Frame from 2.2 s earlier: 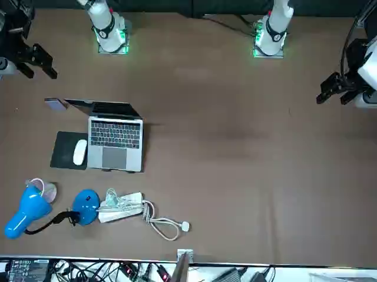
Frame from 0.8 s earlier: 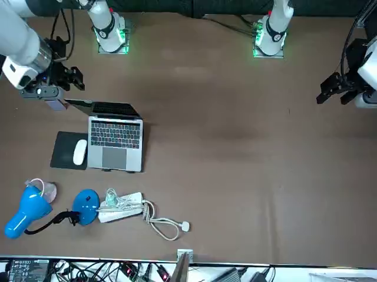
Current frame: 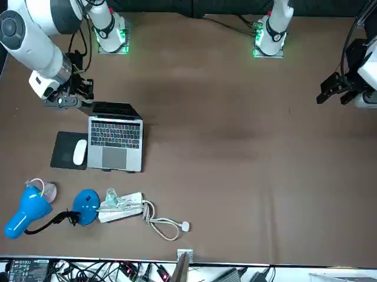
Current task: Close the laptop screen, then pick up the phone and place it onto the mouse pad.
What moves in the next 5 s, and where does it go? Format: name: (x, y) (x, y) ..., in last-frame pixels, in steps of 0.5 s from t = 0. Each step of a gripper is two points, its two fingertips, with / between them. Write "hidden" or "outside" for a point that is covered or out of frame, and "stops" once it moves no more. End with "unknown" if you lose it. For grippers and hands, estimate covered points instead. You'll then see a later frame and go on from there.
silver laptop: (112, 136) (114, 139) (115, 142) stops
left gripper: (91, 104)/(78, 102) (94, 111)/(82, 109) (97, 120)/(87, 118) (101, 129)/(93, 127) (110, 136)/(103, 134) (111, 140)/(104, 137) (97, 134)/(91, 132) (72, 122)/(68, 120) (50, 116)/(45, 114) (44, 114)/(35, 113) (49, 111)/(41, 110)

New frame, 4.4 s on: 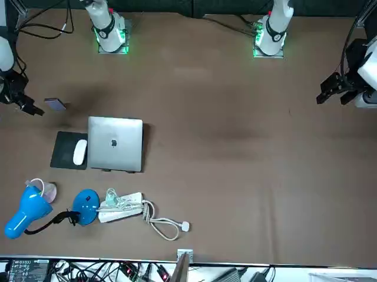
small lavender phone: (55, 104) (55, 104) (55, 104) (55, 104) (55, 104) (55, 106) (53, 108) (52, 111) (47, 127) (47, 141) (51, 151)
left gripper: (44, 114)/(34, 114) (48, 111)/(40, 111) (48, 109)/(44, 94) (48, 109)/(46, 93) (48, 108)/(49, 91) (48, 109)/(50, 95) (49, 111)/(51, 100) (49, 113)/(51, 105) (44, 128)/(46, 119) (44, 143)/(47, 134) (48, 153)/(51, 144)

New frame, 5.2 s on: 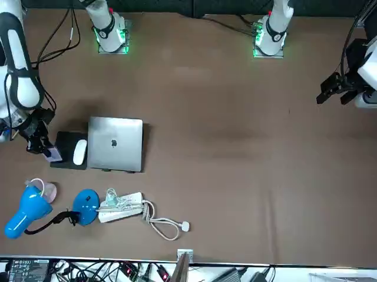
small lavender phone: (52, 154) (54, 162) (57, 164) (59, 164) (59, 164) (58, 164) (59, 162) (60, 160) (62, 157) stops
left gripper: (50, 156)/(52, 146) (51, 163)/(54, 153) (54, 165)/(56, 156) (55, 165)/(58, 156) (55, 165)/(58, 156) (54, 165)/(57, 156) (54, 164)/(57, 155) (53, 161)/(57, 150) (50, 158)/(54, 142) (46, 153)/(50, 135) (41, 147)/(39, 129)

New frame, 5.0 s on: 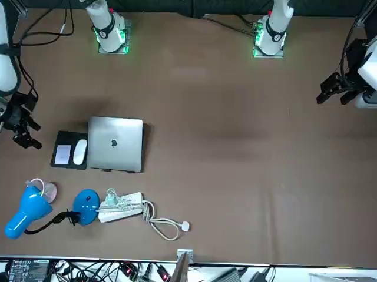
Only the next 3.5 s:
left gripper: (41, 147)/(39, 129) (36, 140)/(34, 131) (34, 130)/(34, 126) (42, 119)/(38, 115) (51, 106)/(28, 103) (56, 91)/(32, 90) (59, 79)/(36, 79) (57, 75)/(33, 75)

